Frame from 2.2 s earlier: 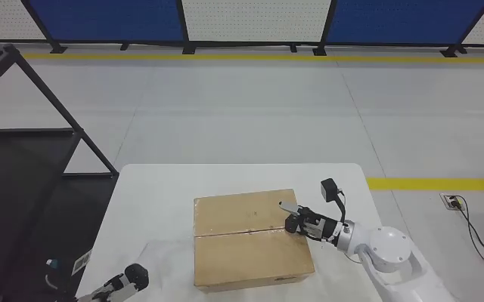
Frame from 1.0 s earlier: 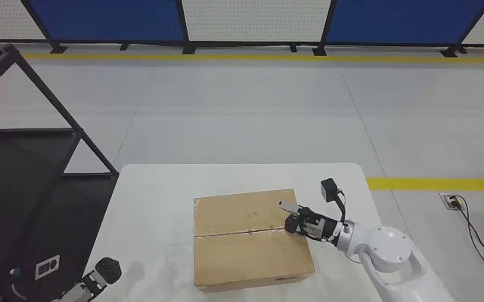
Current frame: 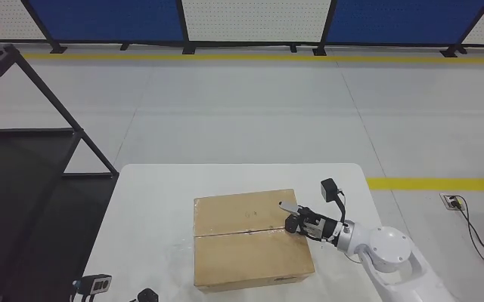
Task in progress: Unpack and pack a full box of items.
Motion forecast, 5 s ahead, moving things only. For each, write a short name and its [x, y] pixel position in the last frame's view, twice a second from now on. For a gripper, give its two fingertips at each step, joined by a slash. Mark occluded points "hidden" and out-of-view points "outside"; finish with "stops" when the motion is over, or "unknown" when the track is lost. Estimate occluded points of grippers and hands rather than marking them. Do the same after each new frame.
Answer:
robot's left gripper: [157, 297]/outside [166, 298]/[137, 300] [169, 300]/outside [126, 284]/outside [125, 276]/[126, 292] [124, 279]/[158, 294] [119, 267]/[174, 272] [120, 273]/[174, 273] [127, 270]/[182, 266] [129, 263]/[182, 253] [100, 286]/[158, 266]

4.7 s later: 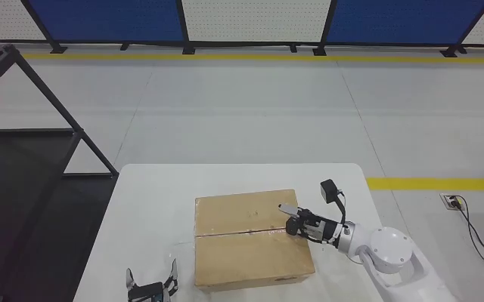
clear packing tape strip: [181, 253] [181, 254] [182, 254] [180, 256] [174, 256] [166, 252] [163, 246] [161, 239] [164, 233] [178, 227] [193, 221]
robot's left gripper: [122, 273]/[177, 260] [92, 286]/[150, 264] [113, 274]/[166, 265] [122, 266]/[173, 260] [101, 267]/[154, 251] [83, 272]/[143, 249] [57, 272]/[124, 241] [71, 256]/[140, 230] [75, 247]/[148, 222] [103, 231]/[173, 214] [130, 218]/[197, 207]
robot's right gripper: [280, 204]/[289, 225] [278, 201]/[286, 223] [278, 201]/[287, 222] [281, 202]/[289, 223] [281, 204]/[289, 224] [281, 206]/[289, 226] [277, 209]/[286, 228] [276, 215]/[287, 232] [277, 218]/[287, 234] [289, 211]/[293, 228] [289, 209]/[294, 228]

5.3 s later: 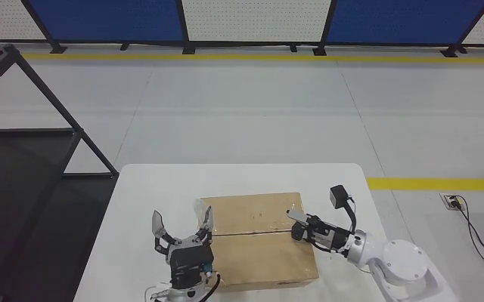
clear packing tape strip: [201, 217] [213, 217] [219, 215] [227, 215] [229, 214] [226, 212] [222, 211] [217, 211] [210, 211] [193, 211] [180, 213]
robot's left gripper: [150, 213]/[212, 208] [172, 208]/[229, 209] [190, 206]/[242, 211] [209, 200]/[256, 209] [209, 201]/[255, 210] [205, 200]/[252, 208] [196, 199]/[246, 203] [183, 206]/[240, 203] [173, 203]/[228, 201] [135, 206]/[193, 197] [100, 212]/[165, 196]
robot's right gripper: [288, 210]/[294, 228] [287, 209]/[293, 228] [294, 208]/[298, 227] [299, 210]/[302, 229] [301, 208]/[303, 228] [298, 203]/[300, 226] stops

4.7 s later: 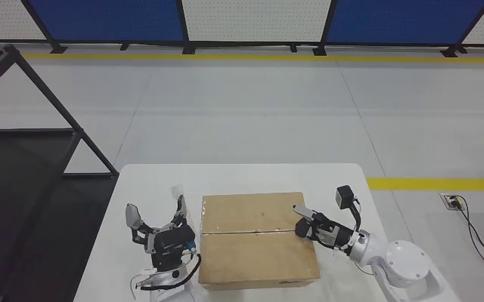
clear packing tape strip: [187, 211] [175, 214] [181, 216] [198, 216] [213, 215] [214, 214] [212, 214] [213, 215] [218, 217] [225, 219] [232, 230]
robot's left gripper: [123, 208]/[184, 196] [91, 215]/[159, 197] [107, 218]/[175, 201] [153, 213]/[214, 205] [179, 217]/[233, 211] [180, 217]/[233, 210] [179, 215]/[229, 209] [175, 220]/[228, 211] [185, 221]/[234, 215] [203, 220]/[245, 221] [219, 243]/[254, 248]
robot's right gripper: [295, 204]/[298, 226] [293, 204]/[297, 226] [292, 204]/[295, 225] [286, 205]/[293, 226] [283, 204]/[291, 226] [283, 203]/[290, 225] [281, 205]/[289, 227] stops

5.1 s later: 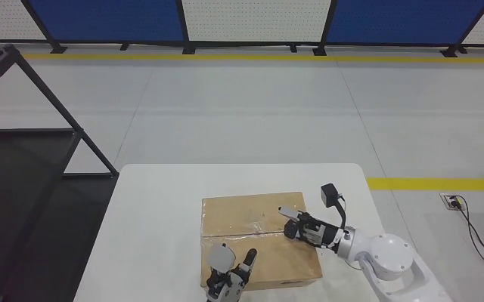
robot's left gripper: [221, 247]/[255, 251] [136, 253]/[202, 247] [132, 246]/[191, 268] [131, 244]/[190, 265] [145, 216]/[196, 241] [160, 210]/[205, 240] [170, 205]/[211, 234] [175, 206]/[214, 236] stops
robot's right gripper: [280, 206]/[287, 228] [280, 206]/[287, 226] [277, 209]/[286, 226] [278, 208]/[286, 225] [274, 213]/[284, 229] [272, 217]/[284, 232] [268, 220]/[282, 231] [266, 220]/[280, 231] [256, 216]/[285, 221] [249, 224]/[286, 222] [238, 222]/[287, 213]

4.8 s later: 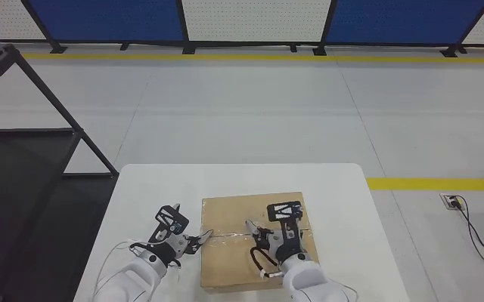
robot's right gripper: [243, 222]/[291, 215] [237, 224]/[287, 214] [228, 222]/[279, 209] [228, 222]/[278, 209] [226, 222]/[275, 209] [234, 215]/[270, 206] [252, 212]/[252, 212] [238, 218]/[267, 212] [232, 224]/[261, 216] [231, 227]/[267, 216] [237, 220]/[256, 214]

